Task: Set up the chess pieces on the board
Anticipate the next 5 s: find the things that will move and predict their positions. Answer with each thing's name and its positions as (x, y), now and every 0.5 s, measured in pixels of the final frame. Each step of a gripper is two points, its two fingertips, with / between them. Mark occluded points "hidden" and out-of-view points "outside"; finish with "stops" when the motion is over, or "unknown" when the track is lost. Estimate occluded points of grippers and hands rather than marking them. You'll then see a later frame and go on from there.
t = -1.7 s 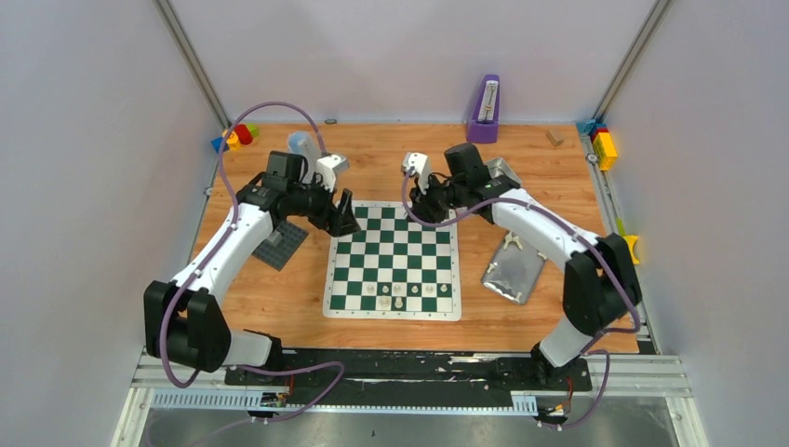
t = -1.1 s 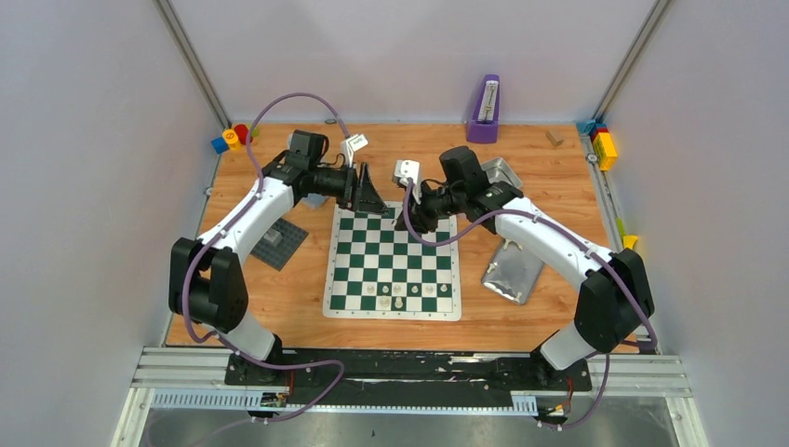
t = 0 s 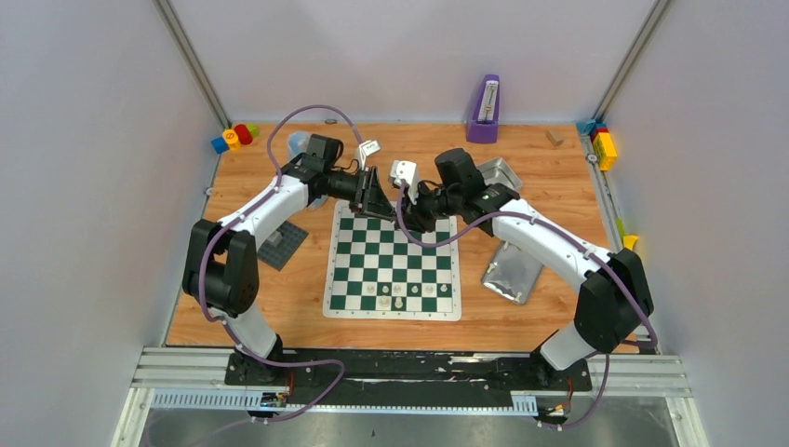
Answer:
white chess piece: (397, 223) (414, 242) (431, 260) hidden hidden hidden hidden hidden hidden hidden hidden
robot's left gripper: (395, 218)/(399, 217) (396, 215)/(399, 214) (373, 220)/(384, 223) (360, 216)/(375, 224) (358, 216)/(373, 226) (356, 218)/(371, 228) stops
robot's right gripper: (396, 225)/(397, 221) (397, 221)/(398, 220) (422, 243)/(426, 234) (434, 262)/(437, 247) (431, 266)/(433, 251) (430, 265)/(431, 258) (422, 256)/(424, 248) (424, 259)/(426, 248) (430, 259)/(434, 248) (430, 258)/(433, 253) (429, 260)/(432, 255)

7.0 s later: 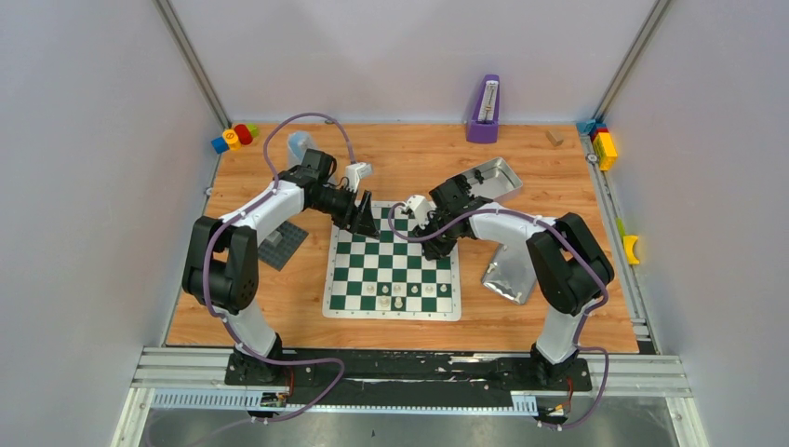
robot's left gripper: (367, 230)/(379, 236) (369, 229)/(381, 235) (372, 229)/(384, 233) (373, 229)/(384, 233) (373, 229)/(385, 233) (379, 230)/(389, 233) (398, 232)/(405, 230) (406, 236)/(410, 233) (410, 232)/(412, 230) stops
robot's right gripper: (428, 258)/(430, 254) (428, 248)/(429, 247) (425, 252)/(430, 245) (425, 256)/(430, 249) (426, 253)/(427, 251) (417, 242)/(418, 239) (412, 239)/(413, 237) stops

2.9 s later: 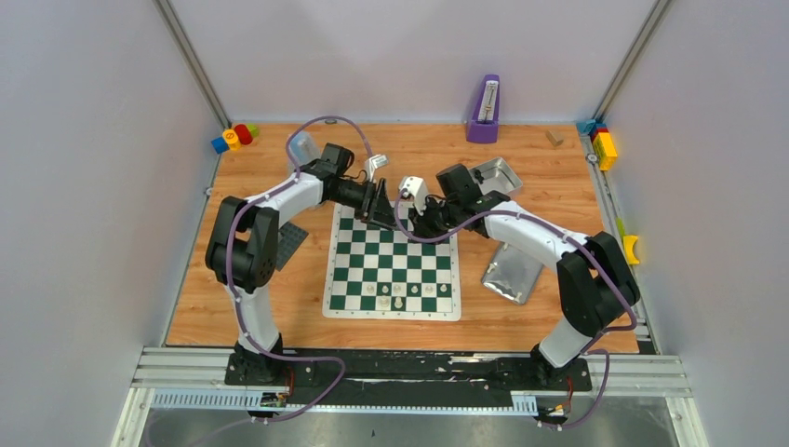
robot's left gripper: (394, 228)/(402, 227) (404, 237)/(410, 234) (409, 233)/(411, 231) (410, 231)/(412, 229) (410, 232)/(412, 229) (410, 231)/(412, 230) (409, 232)/(410, 231) (397, 181)/(396, 180) stops
robot's right gripper: (413, 240)/(414, 238) (410, 238)/(411, 235) (410, 237)/(411, 235) (411, 236)/(412, 234) (411, 236)/(412, 234) (411, 236)/(413, 232) (416, 222)/(421, 213) (419, 198)/(421, 187) (412, 195)/(413, 185) (402, 193)/(402, 186) (399, 190)/(400, 185)

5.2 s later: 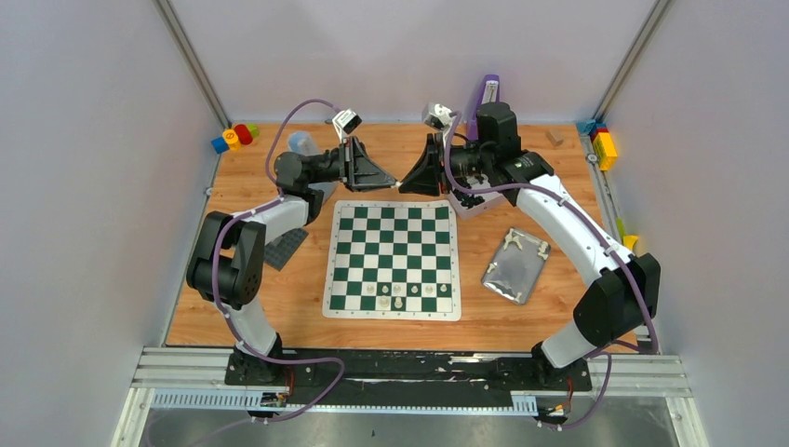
white chess piece: (398, 185) (405, 203) (413, 220) (415, 241) hidden hidden hidden hidden (429, 304) stops
robot's left gripper: (398, 182)/(396, 180) (398, 183)/(397, 182) (397, 184)/(393, 179) (363, 168)/(372, 172) (316, 189)/(342, 203) (307, 197)/(334, 213) (307, 199)/(334, 215) stops
robot's right gripper: (399, 188)/(399, 185) (400, 187)/(400, 185) (409, 204)/(409, 202) (421, 267)/(421, 265) (429, 301)/(428, 299) (438, 304)/(437, 302) (434, 302)/(433, 300) (434, 307)/(432, 299) (437, 288)/(438, 274) (516, 237)/(526, 231) (532, 249)/(540, 245)

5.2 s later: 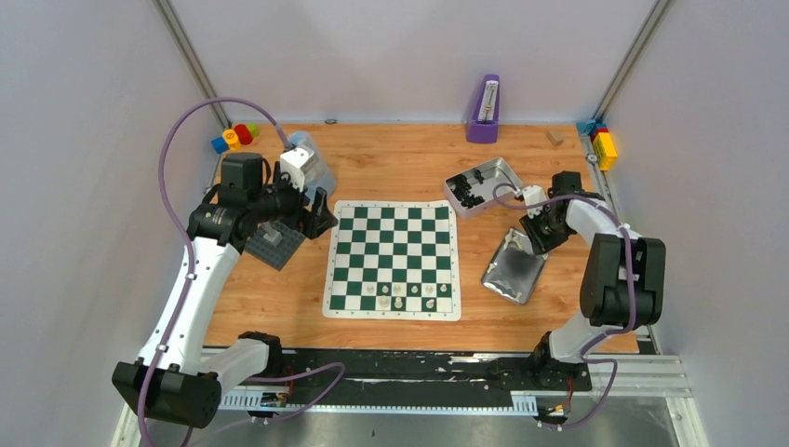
robot's left gripper: (310, 201)/(336, 220) (310, 201)/(336, 220) (310, 201)/(336, 219) (310, 202)/(336, 220) (315, 198)/(339, 217) (325, 195)/(347, 218) (323, 192)/(345, 214) stops
robot's right gripper: (536, 252)/(543, 248) (537, 253)/(541, 250) (538, 252)/(541, 250) (525, 240)/(527, 239) (446, 251)/(447, 248) (382, 278)/(381, 275) (348, 278)/(348, 276) (346, 286)/(346, 283) stops

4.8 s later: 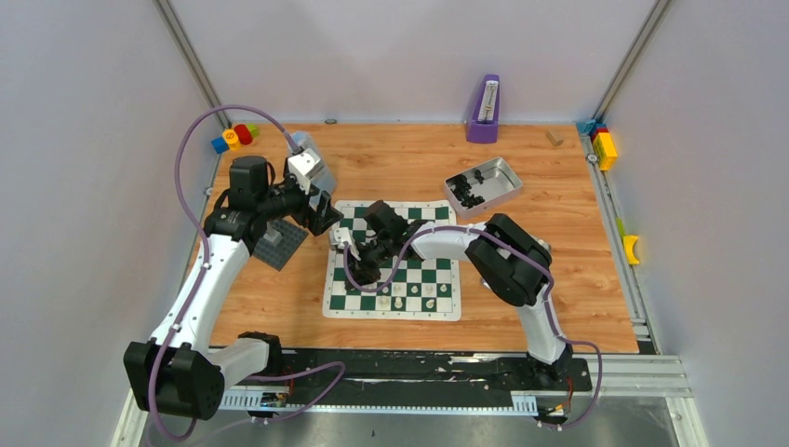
robot's left gripper: (320, 191)/(342, 214) (320, 191)/(342, 214) (320, 192)/(342, 215) (320, 192)/(342, 215) (320, 192)/(342, 215) (320, 192)/(342, 215) (320, 192)/(342, 215) (320, 192)/(342, 215) (310, 182)/(336, 202) (308, 200)/(333, 221) (312, 219)/(335, 241)
robot's right gripper: (346, 287)/(346, 284) (347, 289)/(346, 284) (348, 288)/(347, 286) (351, 285)/(350, 283) (352, 285)/(351, 283) (351, 287)/(351, 284) (351, 290)/(350, 285) (357, 281)/(356, 269) (401, 243)/(402, 230) (490, 241)/(498, 232) (520, 250)/(529, 246)

